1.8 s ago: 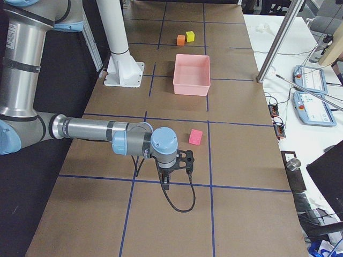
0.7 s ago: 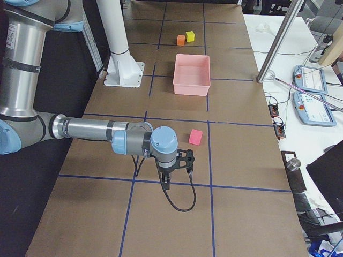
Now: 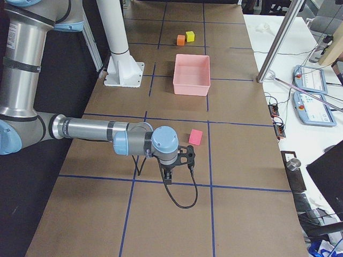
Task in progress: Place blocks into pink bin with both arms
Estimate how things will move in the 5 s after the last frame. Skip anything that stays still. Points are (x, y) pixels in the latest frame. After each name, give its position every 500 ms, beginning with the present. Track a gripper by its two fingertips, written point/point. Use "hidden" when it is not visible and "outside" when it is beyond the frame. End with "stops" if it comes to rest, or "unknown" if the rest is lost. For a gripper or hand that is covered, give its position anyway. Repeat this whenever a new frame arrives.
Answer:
purple block: hidden hidden hidden (172, 150) (172, 150) (174, 141) (181, 113) (188, 85) (188, 82) stops
robot's left gripper: outside outside outside outside outside outside (189, 3)/(188, 6) (185, 19)/(184, 22) (184, 28)/(182, 32) (183, 31)/(181, 35) (181, 34)/(179, 39)
robot's right gripper: (169, 160)/(169, 179) (174, 149)/(175, 167) (177, 140)/(178, 155) (175, 140)/(176, 154) (173, 142)/(173, 156) (174, 143)/(175, 152) (179, 121)/(180, 130) (189, 81)/(188, 89) (192, 63)/(190, 70) (190, 67)/(187, 75) (190, 70)/(186, 79)

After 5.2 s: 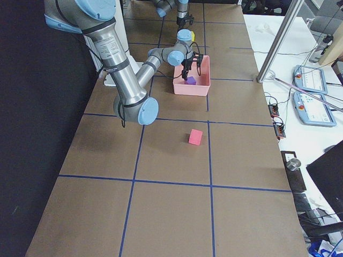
pinkish-red block: (196, 137) (196, 137) (196, 137) (196, 137) (196, 137) (196, 137) (196, 137) (196, 137) (196, 137) (195, 106) (195, 75)
orange block: hidden hidden (182, 39) (185, 41) (189, 47) (191, 56) (194, 66) stops
robot's left gripper: (181, 35)/(179, 40) (181, 39)/(179, 43) (181, 39)/(180, 42) (186, 41)/(185, 43) (188, 49)/(188, 50) (187, 53)/(187, 56) (187, 52)/(187, 55) (187, 51)/(187, 54) (188, 47)/(188, 49) (189, 41)/(188, 45) (193, 32)/(190, 38)
robot's right gripper: (190, 70)/(186, 80) (194, 74)/(190, 84) (199, 93)/(197, 104) (204, 113)/(204, 124) (206, 127)/(207, 139) (204, 129)/(203, 142) (203, 128)/(200, 141) (199, 130)/(197, 142) (196, 131)/(194, 142) (200, 104)/(198, 112) (200, 65)/(197, 73)

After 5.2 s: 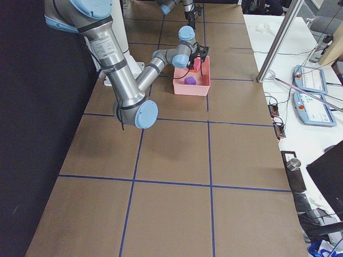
pinkish-red block: (195, 64) (192, 69) (190, 74) hidden hidden hidden hidden hidden hidden hidden hidden
yellow block: hidden hidden hidden hidden hidden (190, 36) (190, 36) (192, 36) (192, 40) (188, 52) (185, 64)
robot's left gripper: (194, 29)/(192, 35) (195, 24)/(193, 29) (192, 24)/(192, 29) (190, 26)/(191, 32) (189, 29)/(191, 34) (190, 31)/(192, 37) (188, 36)/(190, 41) (189, 36)/(190, 39) (189, 40)/(190, 42) (182, 50)/(183, 53) (183, 48)/(184, 52)
robot's right gripper: (196, 61)/(193, 69) (190, 60)/(187, 70) (194, 58)/(189, 69) (202, 73)/(197, 85) (202, 79)/(197, 91) (202, 80)/(197, 92) (202, 81)/(197, 93) (203, 84)/(197, 95) (204, 90)/(199, 102) (204, 92)/(199, 104) (204, 93)/(199, 105)

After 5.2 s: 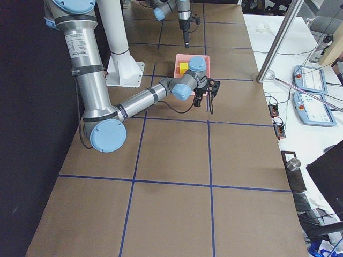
robot's left gripper: (186, 44)/(187, 48) (192, 26)/(191, 31) (195, 7)/(191, 13) outside/(190, 1) outside stops
robot's right gripper: (204, 94)/(199, 106) (205, 107)/(202, 121) (200, 132)/(200, 148) (190, 150)/(192, 168) (179, 160)/(181, 179) (174, 161)/(176, 181) (173, 163)/(174, 182) (173, 163)/(174, 182) (173, 162)/(175, 181) (176, 155)/(178, 174) (176, 154)/(178, 173)

